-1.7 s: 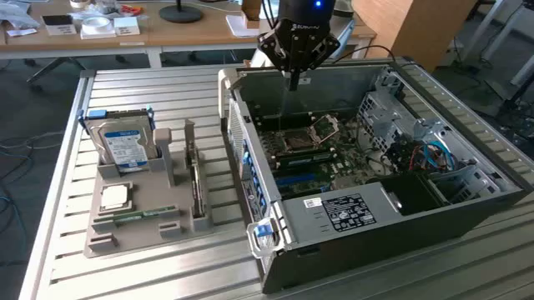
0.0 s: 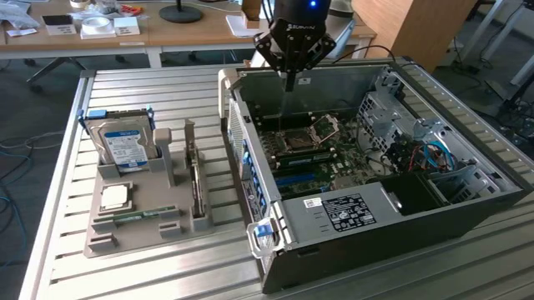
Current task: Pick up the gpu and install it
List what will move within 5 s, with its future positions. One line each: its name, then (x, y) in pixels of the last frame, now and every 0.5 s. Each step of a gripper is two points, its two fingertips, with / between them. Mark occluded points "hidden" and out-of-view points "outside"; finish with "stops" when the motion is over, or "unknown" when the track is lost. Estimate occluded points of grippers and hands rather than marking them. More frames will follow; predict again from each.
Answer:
gripper: (287, 89)/(286, 89) (279, 89)/(279, 89) (269, 90)/(269, 90) (258, 92)/(257, 92) (244, 93)/(244, 93) (231, 95)/(230, 95) (217, 97)/(217, 97) (206, 99)/(205, 99) (195, 100)/(194, 100) stops

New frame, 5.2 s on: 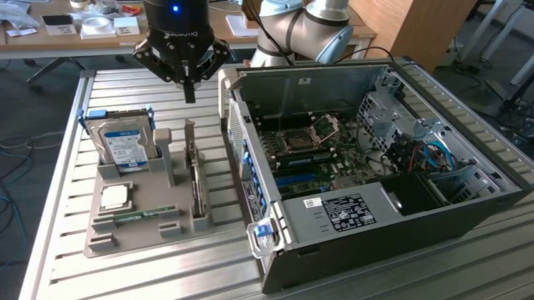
gripper: (191, 101)/(191, 101) (191, 101)/(190, 101) (188, 105)/(188, 105) (187, 113)/(187, 113) (187, 116)/(187, 116) (186, 118)/(186, 119) (185, 121)/(185, 121) stops

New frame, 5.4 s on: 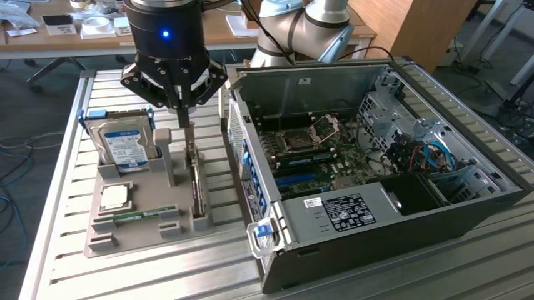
gripper: (186, 125)/(185, 125) (187, 125)/(186, 125) (188, 126)/(187, 126) (188, 126)/(188, 126) (188, 126)/(188, 126) (188, 126)/(188, 126) (188, 126)/(187, 126) (196, 125)/(179, 126) (201, 124)/(174, 126) (201, 127)/(175, 129) (201, 130)/(176, 132)

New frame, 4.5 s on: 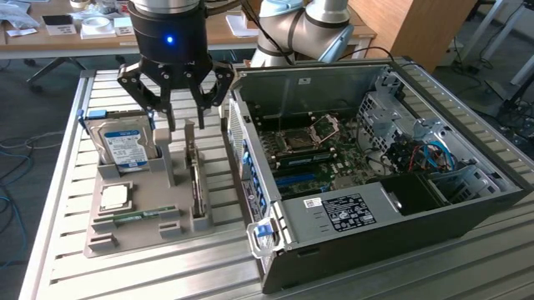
gripper: (201, 127)/(175, 129) (201, 130)/(176, 132) (201, 132)/(176, 134) (202, 134)/(176, 136) (202, 135)/(177, 137) (203, 136)/(178, 138) (203, 137)/(178, 139) (204, 138)/(179, 140) (205, 139)/(181, 141) stops

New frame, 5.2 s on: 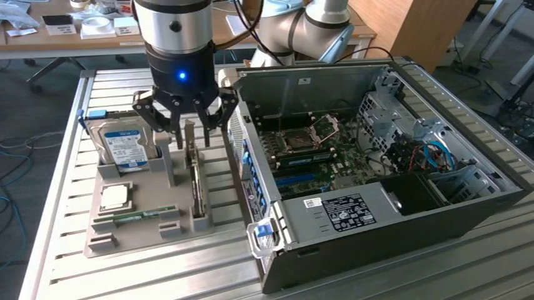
gripper: (207, 144)/(183, 146) (205, 148)/(182, 150) (203, 151)/(180, 154) (203, 155)/(180, 157) (203, 157)/(180, 159) (204, 158)/(181, 160) (204, 161)/(181, 163) (204, 164)/(182, 167) (205, 168)/(183, 170) (206, 169)/(184, 171) (206, 172)/(185, 174)

